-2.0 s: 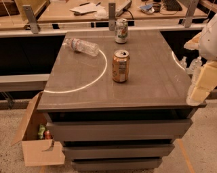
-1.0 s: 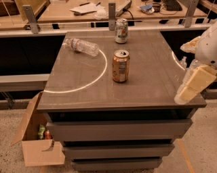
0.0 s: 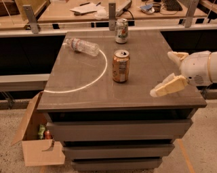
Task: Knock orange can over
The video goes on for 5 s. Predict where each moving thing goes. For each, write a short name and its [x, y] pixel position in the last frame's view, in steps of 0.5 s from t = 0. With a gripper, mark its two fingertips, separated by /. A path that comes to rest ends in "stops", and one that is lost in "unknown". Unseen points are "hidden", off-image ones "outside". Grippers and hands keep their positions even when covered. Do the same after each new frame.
orange soda can: [121, 66] [121, 66] [121, 66] [121, 66] [121, 66] [121, 66] [119, 65] [119, 60] [119, 58] [118, 59] [120, 61]
robot gripper: [152, 94]/[169, 54] [148, 93]/[165, 54] [137, 91]/[154, 54] [126, 89]/[143, 55] [118, 88]/[135, 55] [114, 78]/[125, 59] [113, 73]/[121, 60] [114, 70]/[120, 54] [115, 69]/[120, 52] [115, 70]/[120, 51] [117, 72]/[121, 51]

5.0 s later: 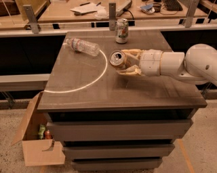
orange soda can: [120, 61] [122, 62] [123, 63] [124, 66] [124, 68] [124, 69] [122, 71] [115, 72] stops
robot gripper: [117, 72]/[121, 51] [121, 72]/[121, 52] [122, 73]/[119, 53] [125, 76]/[118, 57] [126, 77]/[118, 59] [127, 77]/[118, 58] [128, 79]/[116, 55] [135, 86]/[114, 42] [134, 84]/[120, 34] [133, 80]/[129, 27] [137, 76]/[142, 23]

